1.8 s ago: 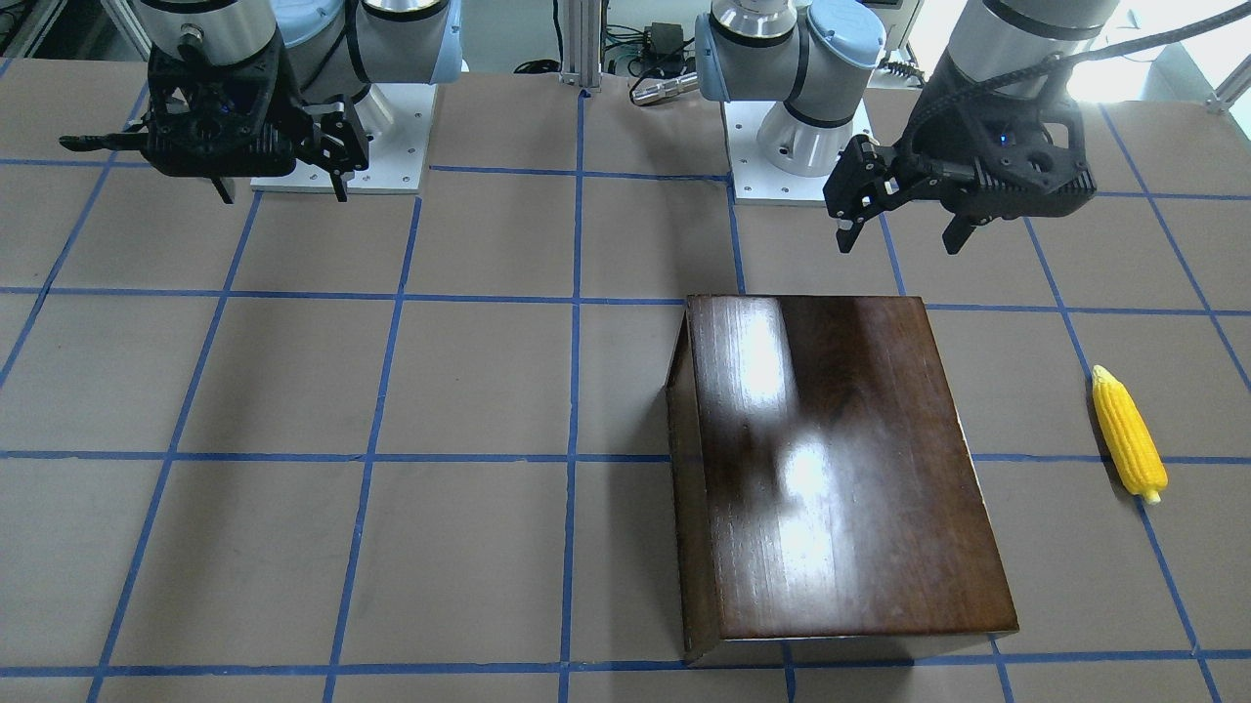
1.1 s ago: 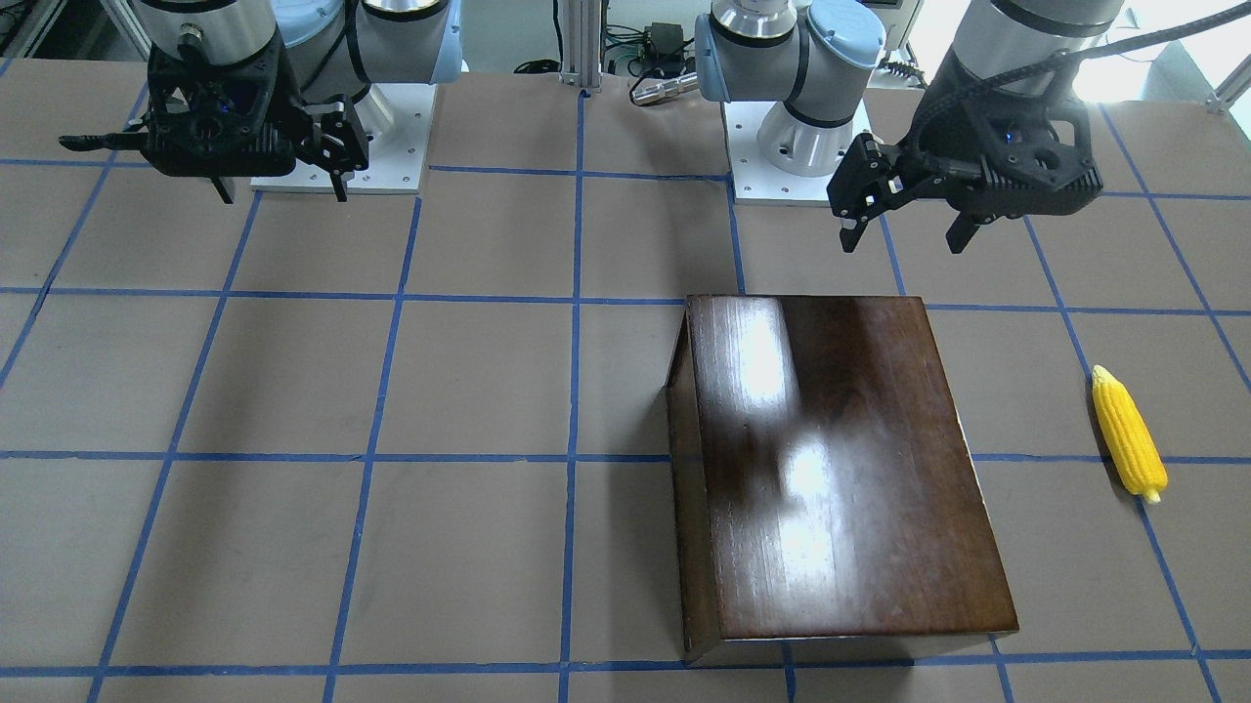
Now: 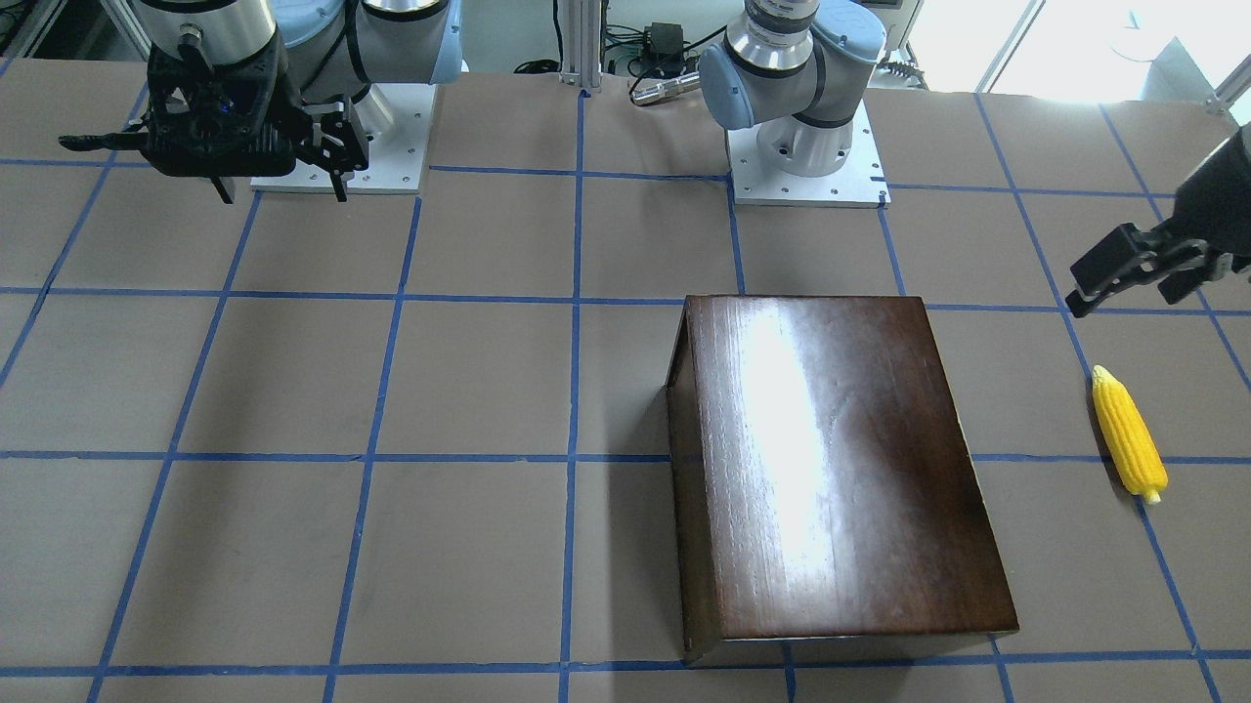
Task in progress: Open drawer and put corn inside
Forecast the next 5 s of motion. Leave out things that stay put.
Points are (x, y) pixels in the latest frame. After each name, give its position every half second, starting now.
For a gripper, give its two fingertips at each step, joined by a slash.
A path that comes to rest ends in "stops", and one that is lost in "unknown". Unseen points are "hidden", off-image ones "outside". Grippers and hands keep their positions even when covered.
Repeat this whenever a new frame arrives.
wooden drawer with pale interior: hidden hidden hidden hidden hidden hidden hidden hidden (891, 469) (904, 469) (923, 469)
robot's left gripper: (1154, 296)/(1068, 309) (1210, 324)/(1130, 330) (1168, 401)/(1099, 394) (1107, 449)/(1050, 439) (1047, 468)/(991, 457) (1015, 479)/(959, 467) (1009, 489)/(954, 478) (1002, 492)/(949, 481) (1004, 491)/(952, 482) (1020, 487)/(970, 479) (1037, 483)/(989, 477)

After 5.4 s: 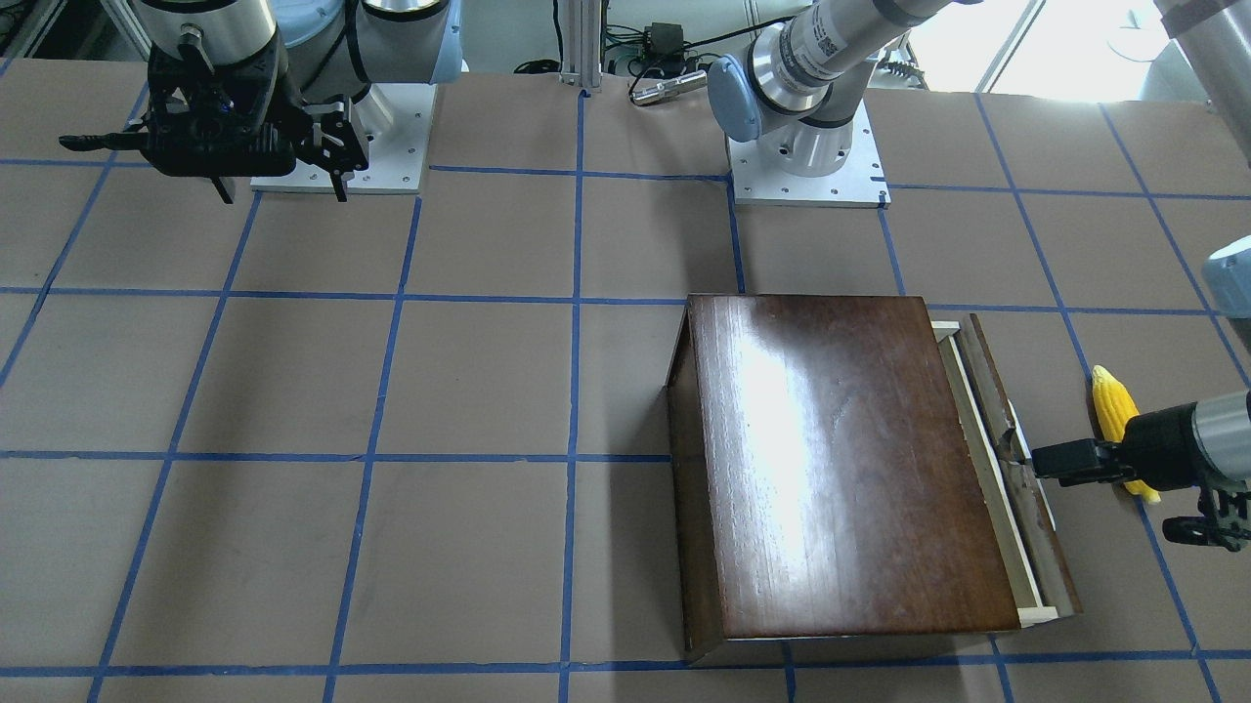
wooden drawer with pale interior: (940, 469) (975, 469) (991, 469) (1004, 469) stops
robot's left gripper: (1061, 474)/(1015, 471) (1085, 465)/(1040, 464) (1100, 457)/(1057, 458) (1109, 453)/(1067, 454) (1131, 445)/(1085, 446) (1199, 403)/(1138, 405) (1235, 407)/(1172, 405) (1194, 441)/(1132, 439) (1156, 456)/(1096, 451) (1150, 459)/(1095, 455) (1133, 455)/(1108, 454)

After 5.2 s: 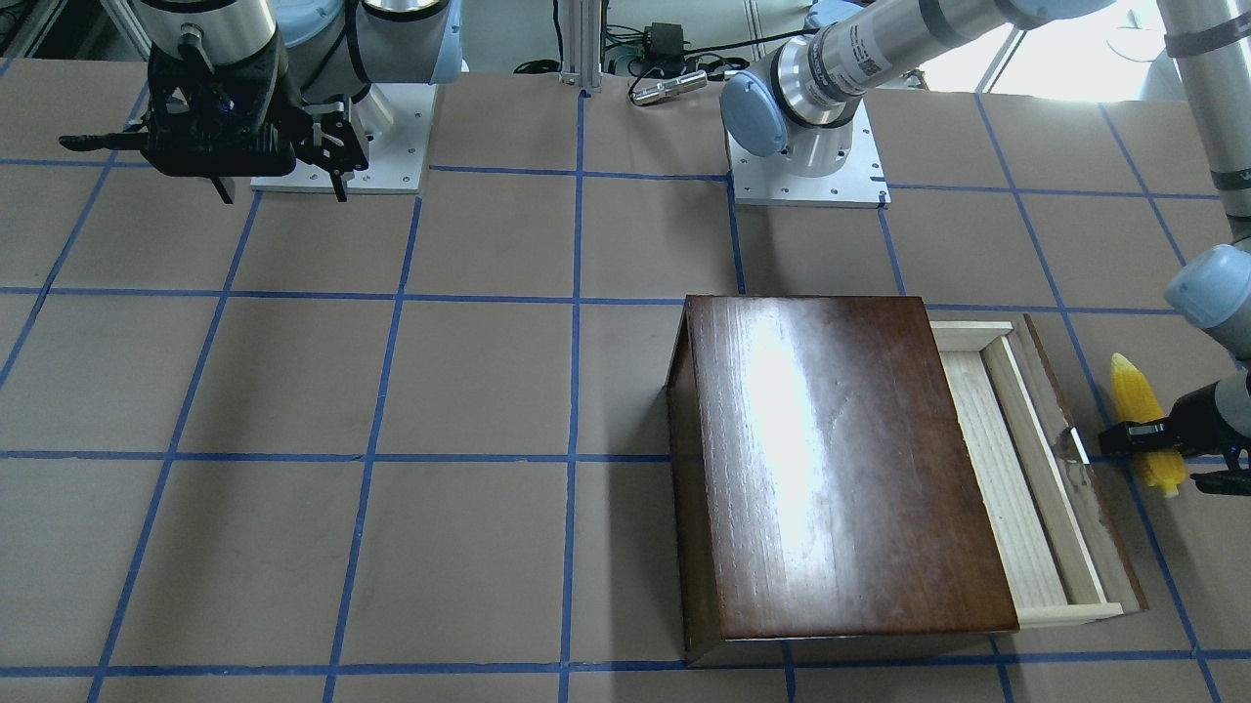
yellow corn cob: (1145, 424) (1157, 420) (1175, 401) (1205, 350) (1172, 348) (1105, 372) (1045, 397) (1026, 432) (1010, 461) stops
robot's left gripper: (1126, 455)/(1114, 454) (1121, 454)/(1118, 454) (1151, 441)/(1148, 441) (1195, 388)/(1191, 388) (1148, 389)/(1144, 389) (1043, 419)/(1039, 419) (1016, 434)/(1012, 434) (1039, 436)/(991, 434) (1074, 408)/(991, 403) (1093, 312)/(1000, 307) (1038, 284)/(943, 282)

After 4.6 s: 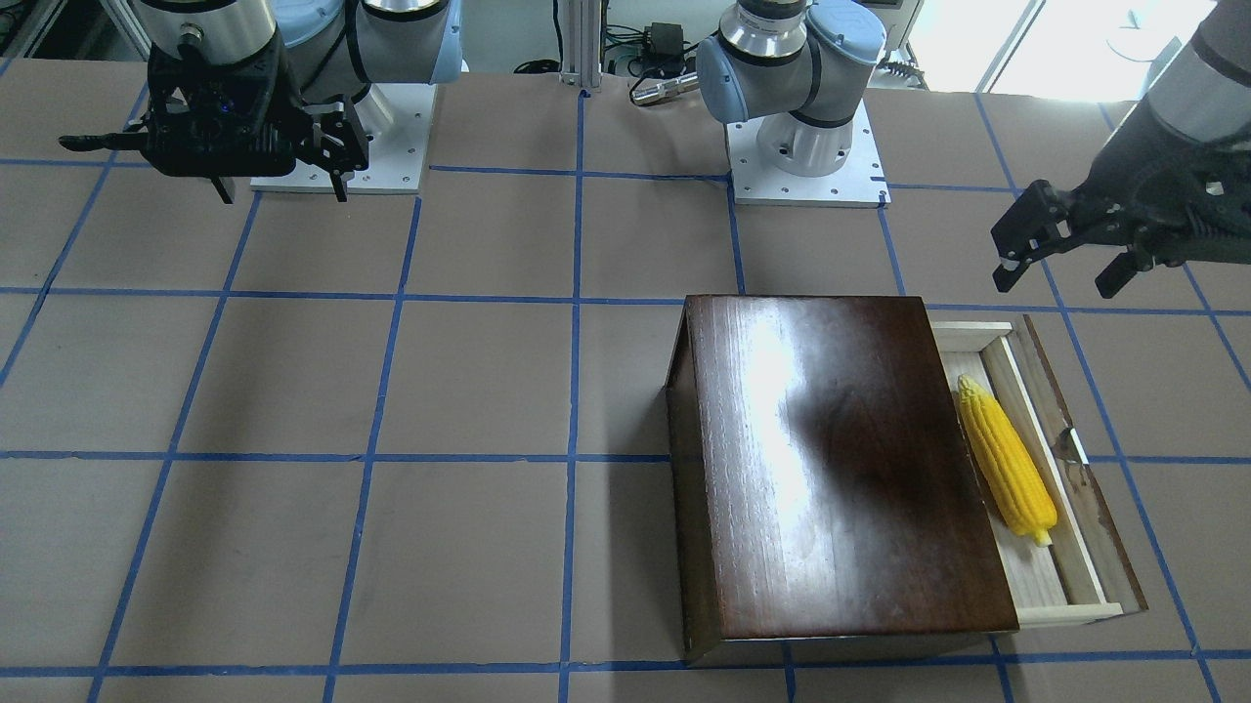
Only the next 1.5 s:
robot's left gripper: (1093, 298)/(999, 292) (1009, 285)/(914, 286) (909, 280)/(813, 277) (906, 270)/(809, 267)

